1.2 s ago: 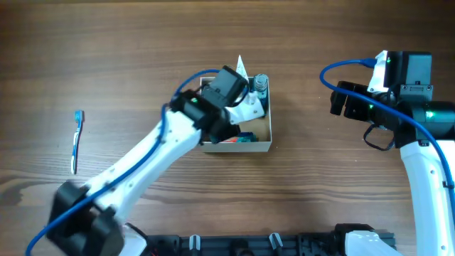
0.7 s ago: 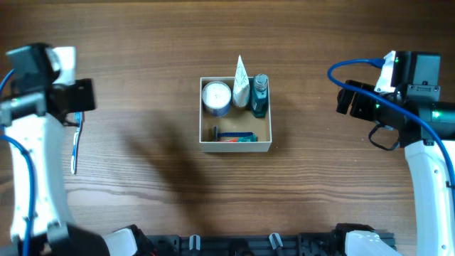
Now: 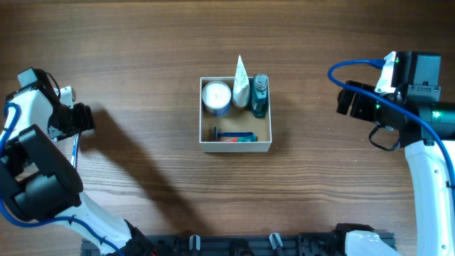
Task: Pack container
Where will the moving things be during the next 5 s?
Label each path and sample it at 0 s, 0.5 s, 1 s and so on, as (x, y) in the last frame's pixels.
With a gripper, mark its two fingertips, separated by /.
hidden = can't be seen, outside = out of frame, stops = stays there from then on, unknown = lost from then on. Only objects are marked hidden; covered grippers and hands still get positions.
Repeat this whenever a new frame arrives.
blue and white toothbrush: (76, 142) (79, 141) (86, 136) (101, 121) hidden hidden hidden hidden (233, 136) stops
robot's left gripper: (73, 133)/(95, 126) (77, 137)/(95, 130) (84, 134)/(86, 133) (94, 128)/(95, 128) (206, 95)/(207, 96) (237, 119)/(237, 120) (242, 119)/(242, 119) (242, 120)/(243, 120) (236, 112)/(243, 137) (130, 62)/(170, 73) (111, 86)/(147, 80)
robot's right gripper: (341, 96)/(380, 106) (341, 96)/(380, 106) (341, 96)/(380, 106) (347, 95)/(385, 107) (354, 95)/(391, 109) (354, 95)/(391, 109) (354, 95)/(390, 109) (354, 95)/(390, 109) (353, 95)/(390, 109) (320, 94)/(356, 99) (323, 79)/(359, 87)

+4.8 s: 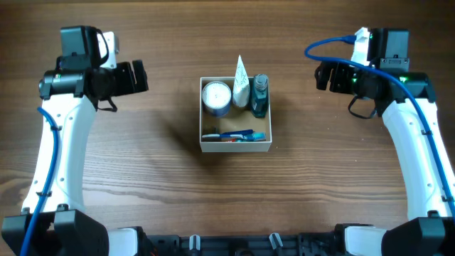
robot's left gripper: (109, 82)/(145, 76) (120, 121)/(155, 117) (122, 137)/(159, 137) (122, 137)/(159, 137) (122, 137)/(159, 137) (122, 137)/(159, 137) (122, 137)/(159, 137) (122, 137)/(159, 137) (120, 141)/(158, 141) (103, 130)/(144, 129) (111, 137)/(150, 136)
robot's right gripper: (318, 73)/(354, 78) (330, 106)/(366, 115) (329, 128)/(362, 141) (326, 129)/(359, 142) (329, 130)/(368, 128) (313, 137)/(353, 126) (320, 134)/(359, 128) stops

